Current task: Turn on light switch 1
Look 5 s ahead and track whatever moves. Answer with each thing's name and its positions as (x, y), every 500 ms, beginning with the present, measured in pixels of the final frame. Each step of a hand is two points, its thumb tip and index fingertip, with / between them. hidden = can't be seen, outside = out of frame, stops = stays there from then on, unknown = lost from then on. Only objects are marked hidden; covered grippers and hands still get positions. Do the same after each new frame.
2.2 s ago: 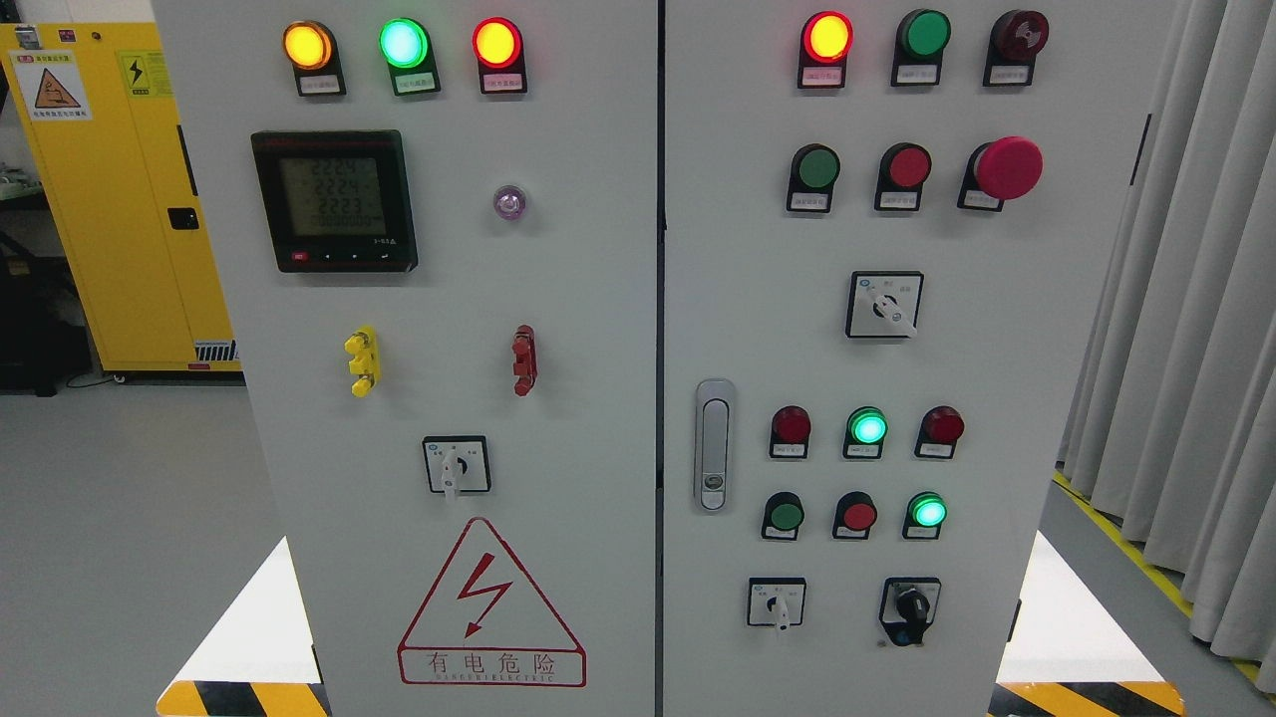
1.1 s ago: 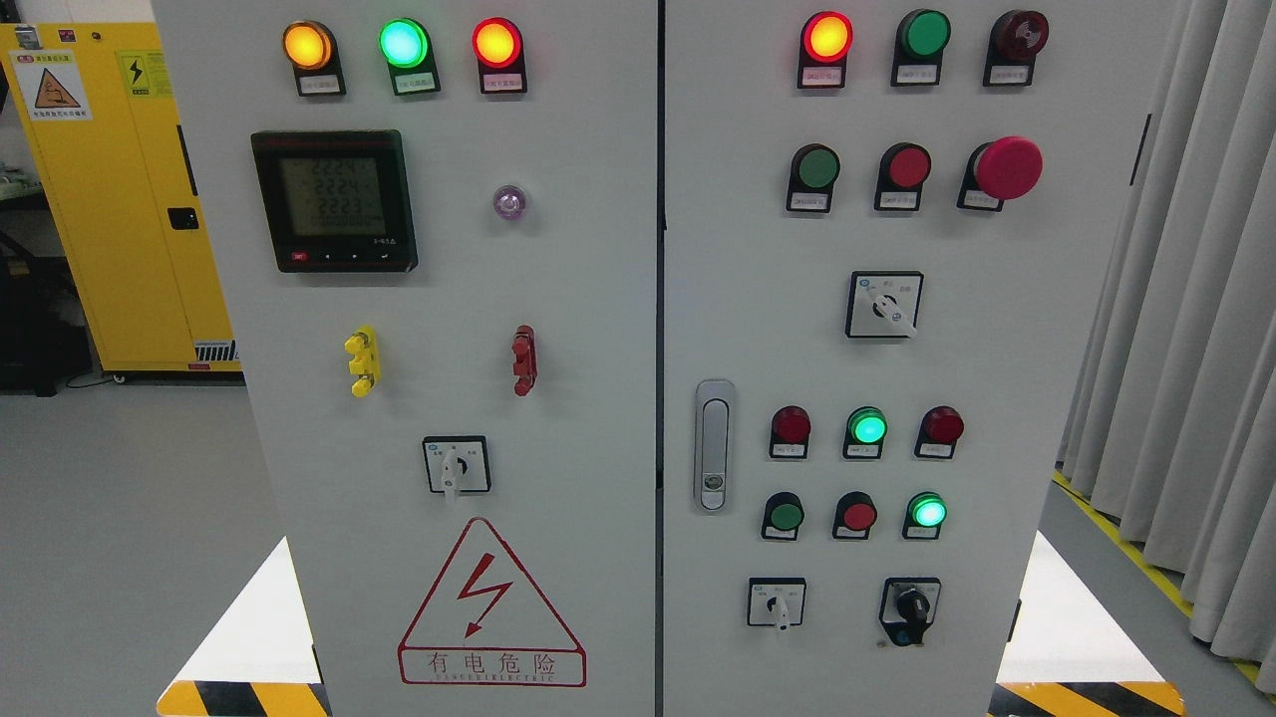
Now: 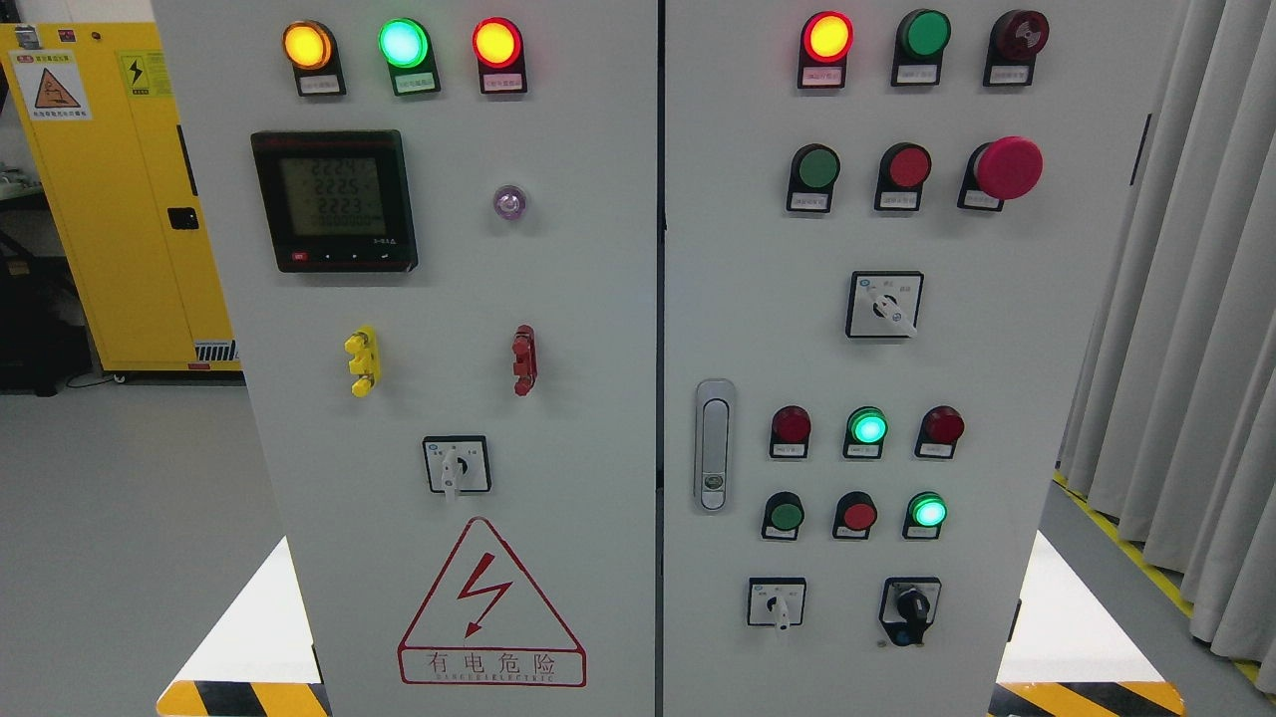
grey robot hand: outside outside outside (447, 681)/(432, 673) (450, 615)/(433, 611) (462, 575)/(440, 573) (469, 551)/(439, 549) (466, 535)/(436, 535) (456, 519)/(426, 523) (459, 507)/(428, 512) (461, 500)/(432, 507)

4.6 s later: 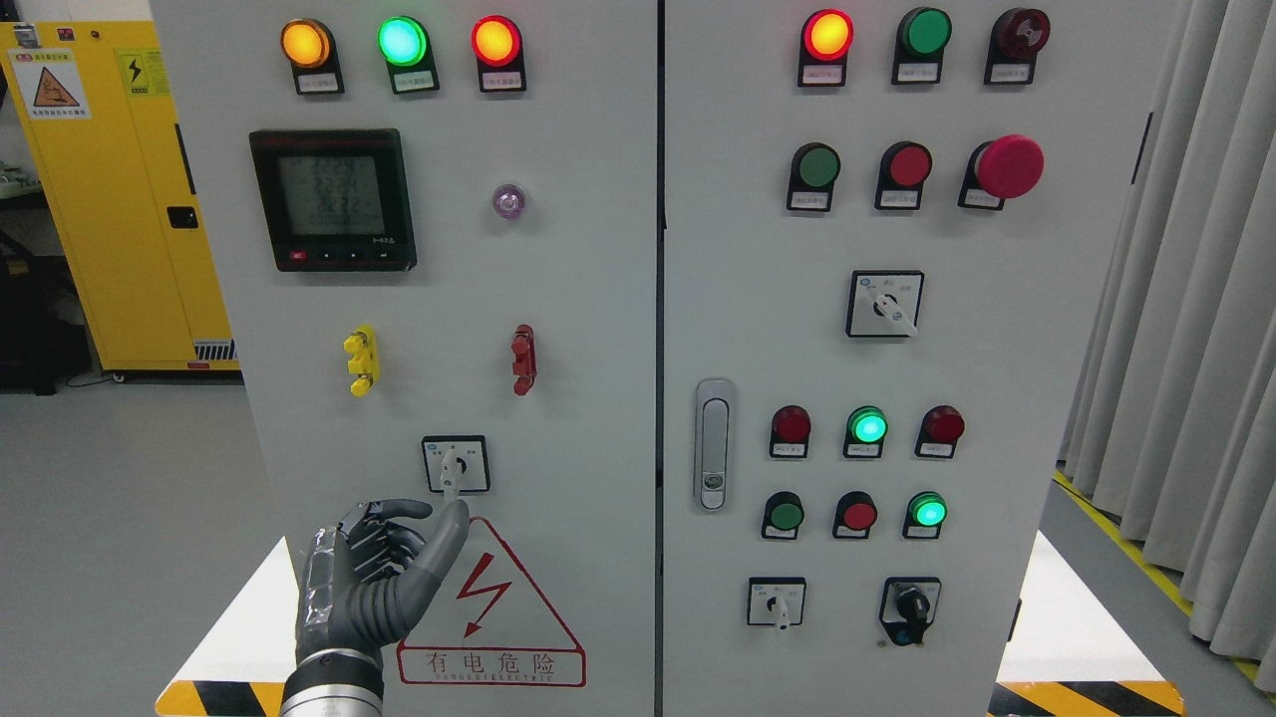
grey robot hand: (461, 504)/(429, 510) (462, 499)/(433, 506) (463, 494)/(437, 502) (469, 487)/(441, 496) (470, 482)/(442, 494) (470, 478)/(442, 492) (470, 475)/(442, 490) stops

